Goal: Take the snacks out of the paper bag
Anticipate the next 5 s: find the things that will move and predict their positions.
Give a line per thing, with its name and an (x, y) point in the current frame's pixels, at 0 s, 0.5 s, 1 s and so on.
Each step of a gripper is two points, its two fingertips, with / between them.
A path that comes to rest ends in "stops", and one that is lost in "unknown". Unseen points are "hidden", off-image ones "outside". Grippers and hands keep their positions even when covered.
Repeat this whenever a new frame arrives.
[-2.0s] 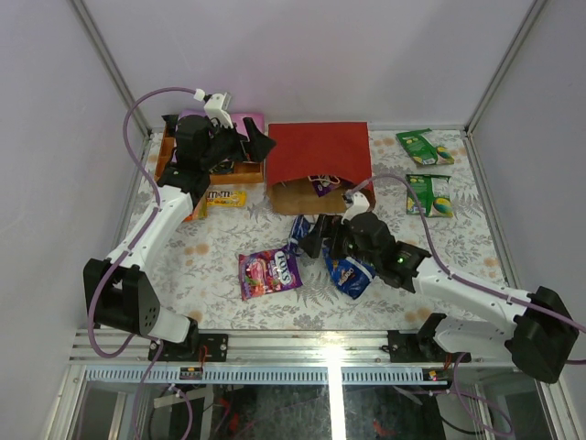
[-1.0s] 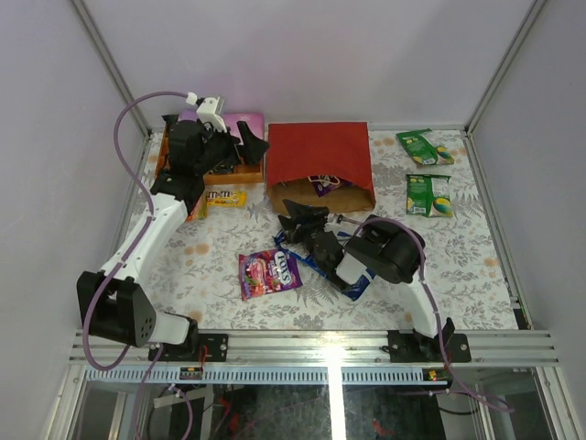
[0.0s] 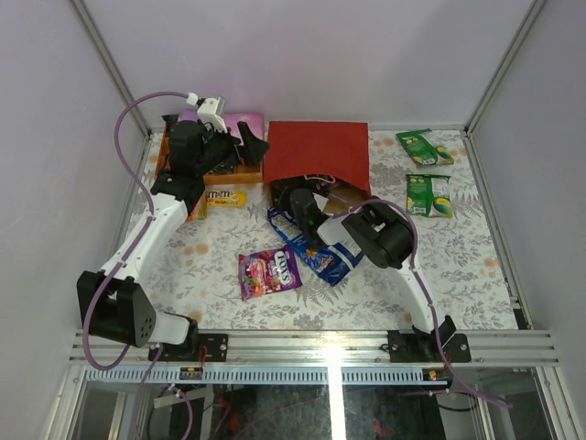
red paper bag: (317, 163) (314, 157) (319, 150) (321, 147) stops
blue chip bag: (316, 242) (307, 232) (307, 220) (307, 214) (307, 210) (307, 207) (307, 207) (308, 213) (308, 212) (307, 206) (307, 203)
teal Fox's candy packet: hidden hidden hidden hidden hidden hidden (299, 150) (299, 168) (309, 190) (352, 207) (375, 220)
purple Fox's candy packet: (321, 175) (320, 170) (328, 162) hidden hidden hidden hidden (331, 159) stops
robot's right gripper: (278, 169)/(273, 187) (271, 163)/(268, 176) (281, 148)/(278, 156) (287, 131)/(279, 150) (283, 139)/(282, 141) (294, 149)/(294, 149) (299, 151)/(299, 151) (306, 178)/(306, 178) (316, 202)/(316, 202) (351, 214)/(351, 214) (388, 228)/(388, 228)

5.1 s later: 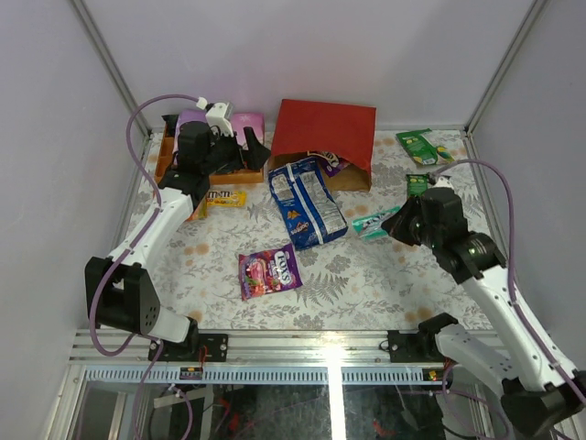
teal Fox's candy packet: (377, 223) (399, 251) (419, 241) (432, 240) (438, 241) (441, 242) (443, 242) (439, 240) stops
robot's right gripper: (384, 223)/(384, 223) (414, 247)/(414, 247) (425, 259)/(425, 259) (432, 263)/(432, 263) (441, 249)/(448, 272) (458, 234)/(465, 256) (439, 241)/(439, 241) (434, 231)/(434, 231) (445, 217)/(445, 217) (434, 225)/(434, 225) (433, 198)/(437, 205)

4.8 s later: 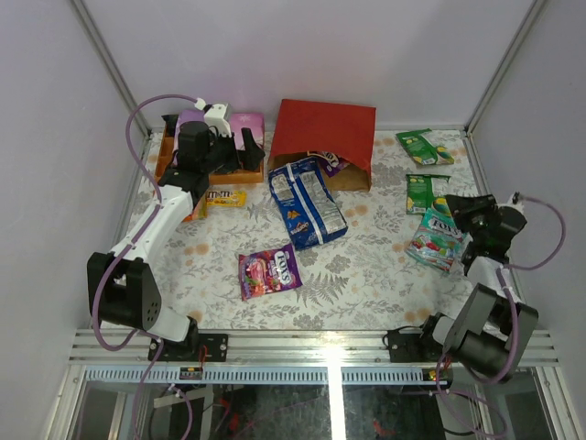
robot's left gripper: (236, 148)/(263, 152) (235, 148)/(263, 152) (235, 148)/(262, 151) (234, 148)/(262, 151) (234, 148)/(261, 151) (231, 149)/(259, 152) (231, 149)/(259, 152) (234, 147)/(261, 147) (227, 140)/(255, 138) (246, 146)/(269, 151) (270, 161)/(285, 186)
robot's right gripper: (447, 196)/(448, 200) (410, 227)/(412, 230) (406, 241)/(408, 243) (410, 248)/(413, 250) (415, 238)/(415, 238) (408, 245)/(408, 245) (423, 221)/(423, 222) (426, 188)/(438, 202) (373, 198)/(400, 205) (372, 185)/(396, 193) (353, 195)/(378, 200)

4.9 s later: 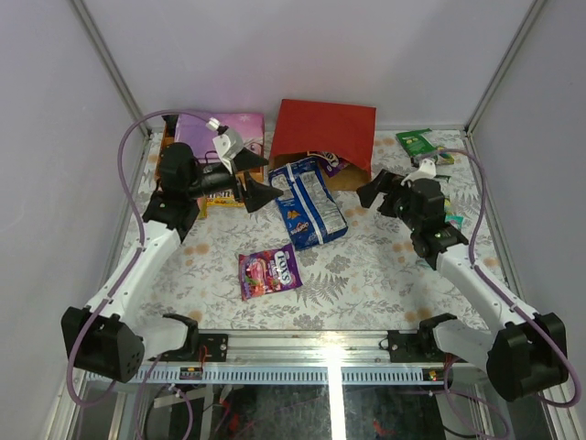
blue chip bag: (307, 203) (307, 203) (307, 203) (314, 212) (314, 212) (314, 212) (314, 211) (312, 211) (307, 220) (297, 218) (313, 237)
robot's left gripper: (270, 161)/(284, 188) (248, 139)/(275, 143) (229, 142)/(257, 141) (225, 144)/(253, 142) (226, 148)/(253, 145) (223, 148)/(250, 145) (221, 149)/(248, 145) (221, 149)/(248, 145) (221, 147)/(248, 144) (218, 146)/(245, 143) (226, 148)/(252, 146)
robot's right gripper: (358, 190)/(383, 196) (307, 217)/(334, 214) (300, 221)/(321, 215) (315, 236)/(339, 228) (339, 252)/(352, 265) (335, 247)/(340, 260) (329, 242)/(331, 247) (333, 230)/(335, 232) (327, 213)/(329, 214) (316, 210)/(320, 210) (344, 241)/(365, 243)

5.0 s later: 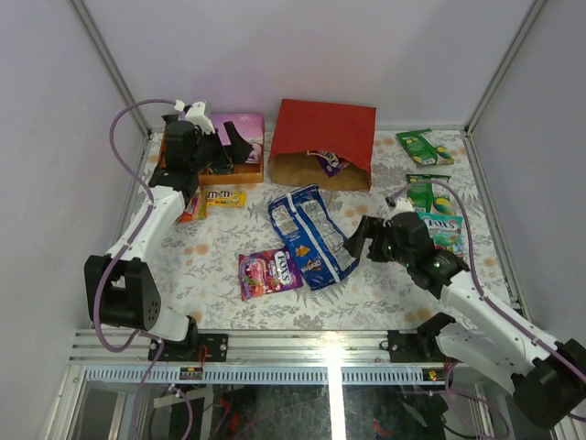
blue chip bag: (313, 237) (311, 233) (315, 231) (321, 230) (321, 230) (321, 229) (320, 224) (313, 225) (314, 233) (322, 239) (323, 239)
robot's left gripper: (225, 148)/(252, 146) (253, 175)/(274, 167) (261, 201)/(283, 192) (270, 208)/(296, 204) (271, 213)/(298, 210) (270, 212)/(297, 210) (262, 212)/(290, 211) (248, 198)/(277, 195) (250, 202)/(279, 199) (308, 210)/(316, 211) (328, 217)/(328, 217)
robot's right gripper: (344, 245)/(367, 247) (307, 244)/(307, 244) (306, 238)/(309, 239) (346, 243)/(367, 248) (355, 255)/(366, 262) (349, 250)/(354, 256) (351, 238)/(351, 238) (312, 197)/(312, 197) (349, 256)/(349, 256) (370, 236)/(381, 238) (340, 258)/(340, 258)

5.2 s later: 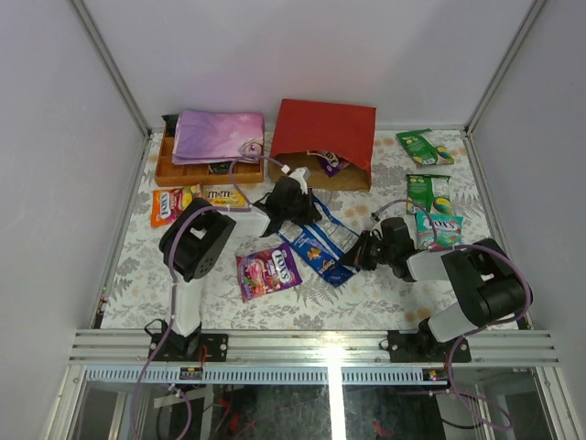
blue chip bag: (322, 238) (308, 237) (300, 233) (296, 231) (286, 228) stops
purple Fox's berries candy packet: (268, 272) (265, 277) (262, 281) stops
robot's left gripper: (319, 215)/(319, 215) (286, 208)/(287, 208) (295, 210)/(295, 210) (291, 220)/(291, 220) (278, 224)/(278, 224) (265, 213)/(280, 206) (277, 201)/(303, 196) (282, 202)/(308, 198) (300, 199)/(324, 196) (319, 190)/(338, 180) (321, 177)/(334, 160)
robot's right gripper: (339, 261)/(339, 261) (346, 256)/(346, 256) (316, 214)/(316, 214) (309, 232)/(309, 232) (330, 229)/(330, 229) (335, 203)/(346, 209) (338, 172)/(365, 171) (318, 161)/(337, 143) (318, 141)/(318, 141) (316, 121)/(316, 121) (313, 113)/(313, 113)

